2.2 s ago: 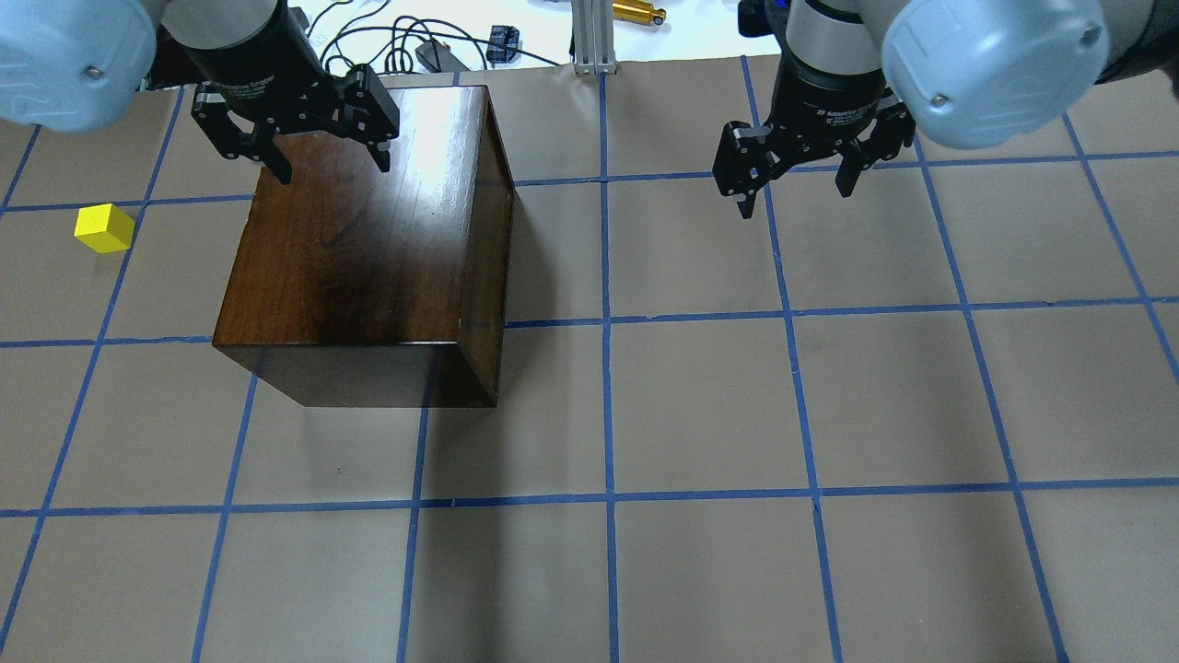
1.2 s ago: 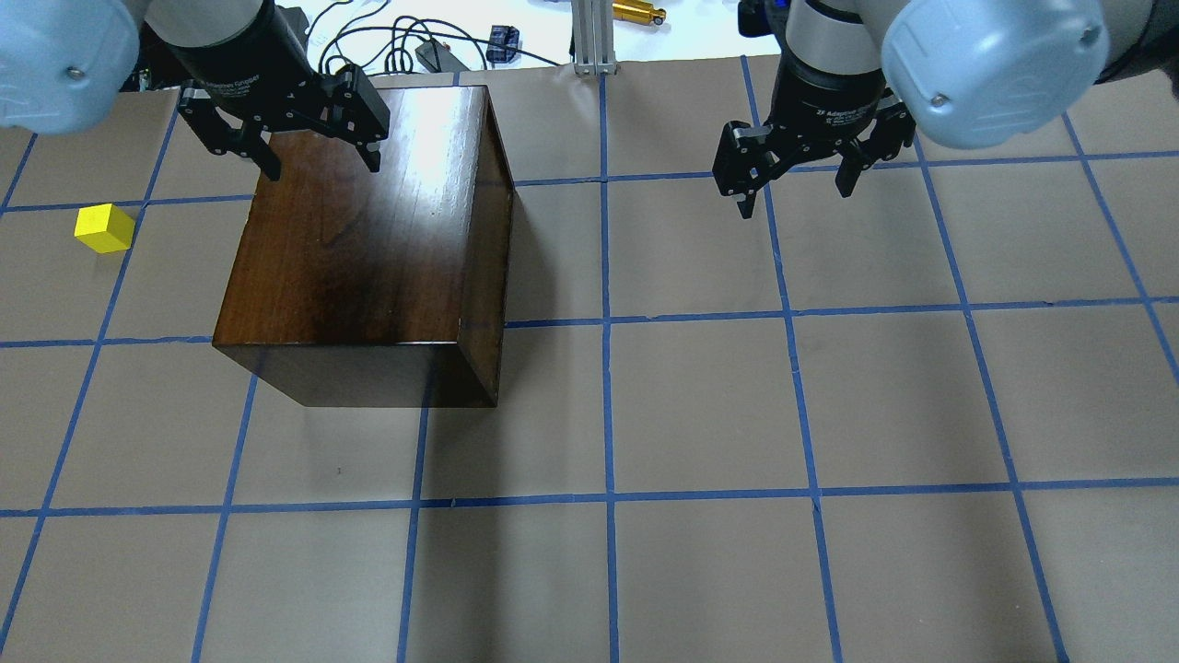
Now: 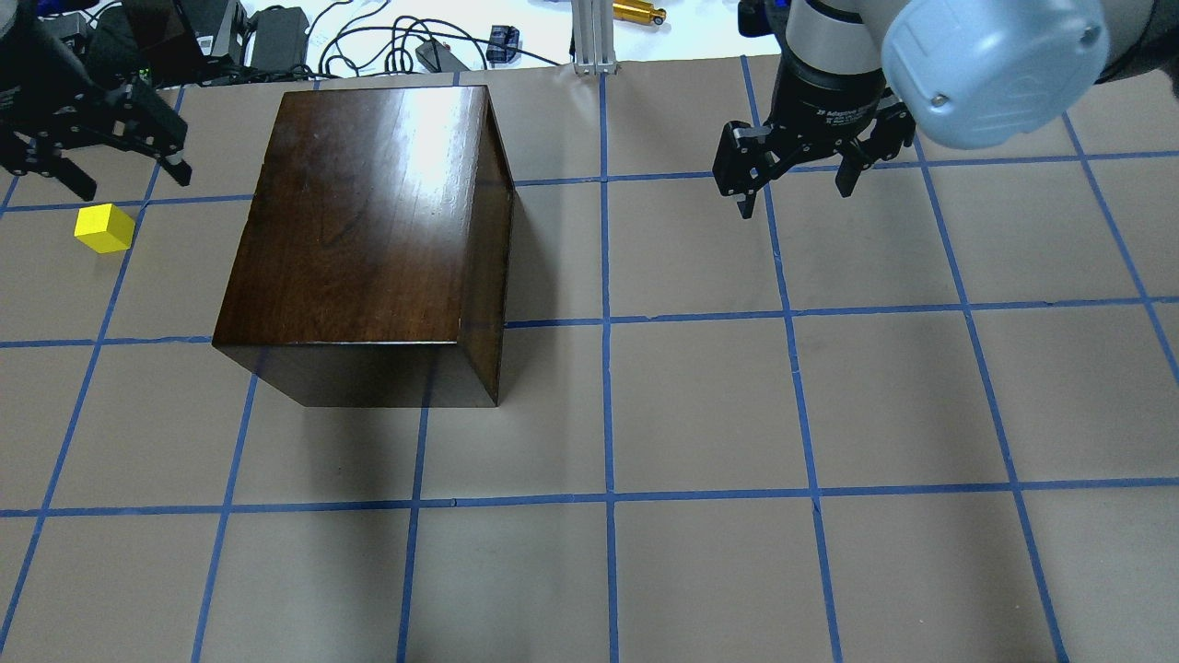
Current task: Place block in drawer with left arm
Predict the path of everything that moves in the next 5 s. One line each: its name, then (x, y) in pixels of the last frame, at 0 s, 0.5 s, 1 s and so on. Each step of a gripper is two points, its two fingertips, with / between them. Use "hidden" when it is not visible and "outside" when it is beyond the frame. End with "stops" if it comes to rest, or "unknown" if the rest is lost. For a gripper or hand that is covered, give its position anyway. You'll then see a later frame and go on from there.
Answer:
wooden drawer: hidden hidden hidden hidden hidden hidden hidden hidden (286, 243) (254, 246) (232, 247)
left gripper: (88, 195)/(184, 180) (48, 242)/(44, 204) (95, 231)/(108, 202) (151, 212)/(196, 197) (190, 226)/(231, 210) (216, 238)/(247, 215) (228, 249)/(251, 217) (215, 257)/(240, 222) (173, 267)/(199, 231) (132, 278)/(158, 244) (97, 286)/(128, 254)

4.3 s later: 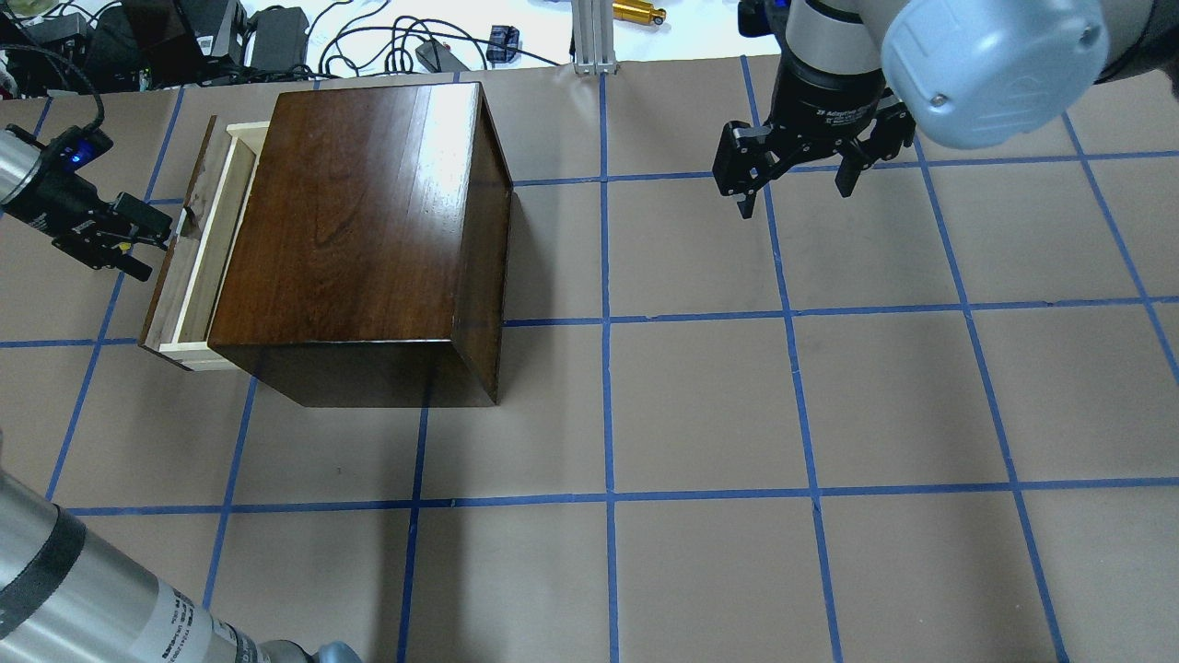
wooden drawer: (263, 245) (242, 246) (220, 248) (210, 249) stops
left gripper: (147, 274)/(171, 239) (113, 283)/(142, 250) (78, 291)/(112, 260) (41, 282)/(82, 259) (5, 261)/(23, 242) outside (79, 221)/(182, 210) (174, 199)/(277, 195) (218, 182)/(322, 183) (188, 172)/(295, 179) (52, 167)/(155, 188)

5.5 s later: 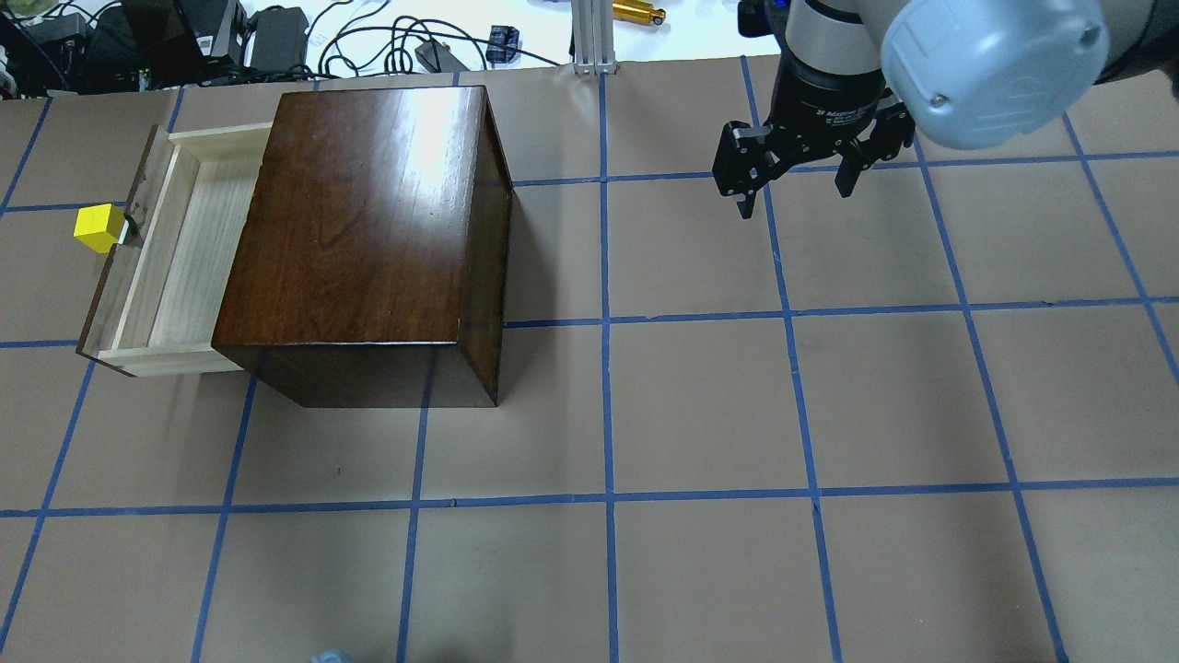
left gripper: outside outside outside (29, 228)/(31, 171) (53, 234)/(60, 181) (68, 240)/(77, 188) (88, 246)/(97, 195) (105, 252)/(119, 203) (105, 256)/(123, 207) (106, 252)/(122, 208) (107, 246)/(120, 208)

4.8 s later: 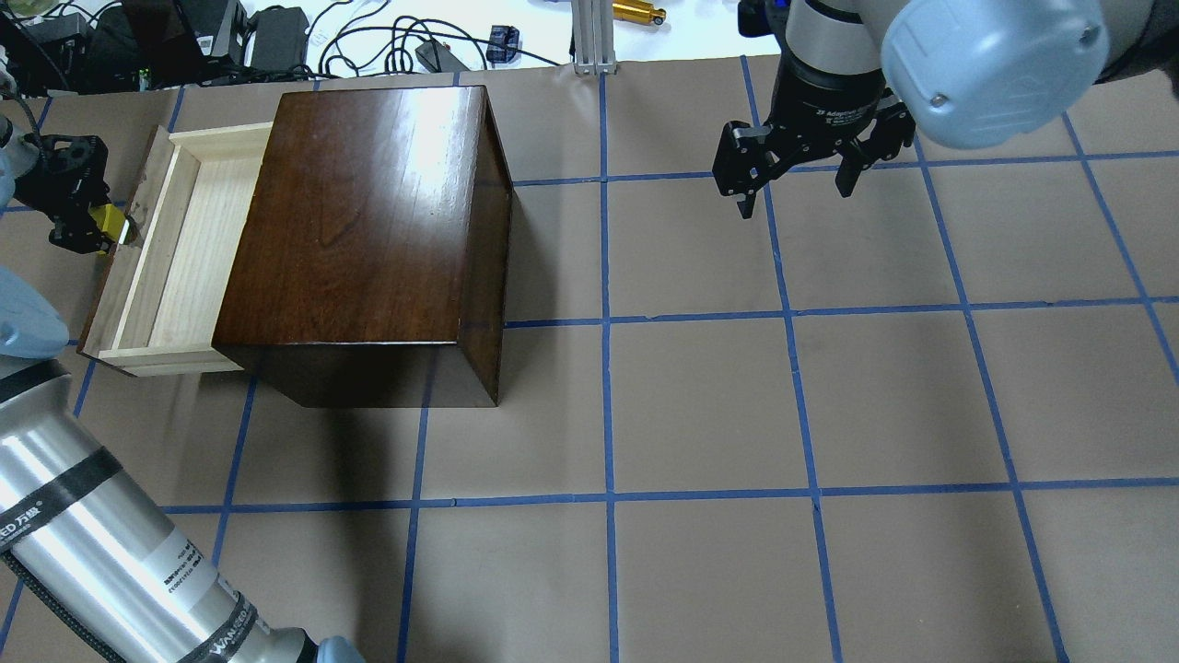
yellow block: (105, 225) (105, 224) (105, 223) (81, 211) (50, 195) (20, 181) (22, 193) (146, 204) (190, 230) (193, 245) (195, 254)
left gripper: (107, 247)/(120, 208) (107, 246)/(120, 207) (107, 245)/(120, 206) (83, 235)/(93, 193) (54, 222)/(60, 176) (26, 211)/(28, 161) (24, 227)/(29, 169) (143, 233)/(152, 179) (188, 260)/(197, 204) (168, 254)/(183, 190) (131, 244)/(147, 176)

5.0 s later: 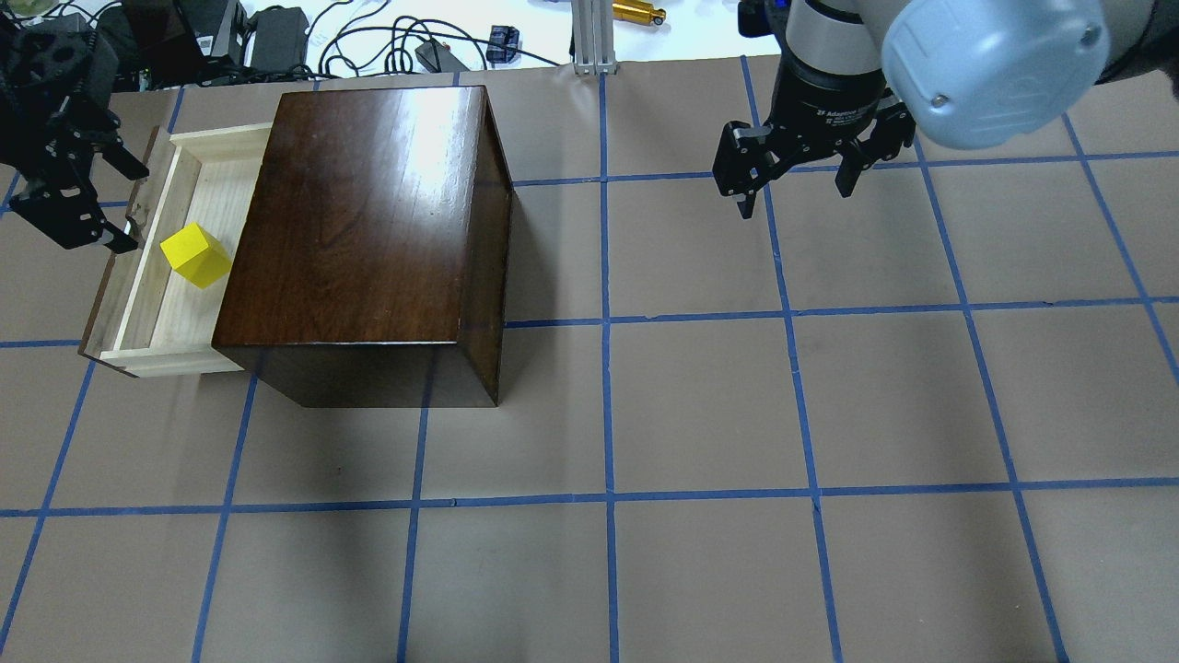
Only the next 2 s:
left gripper: (131, 247)/(144, 175) (141, 212)/(189, 190) (159, 180)/(242, 203) (254, 183)/(349, 188) (258, 193)/(359, 188)

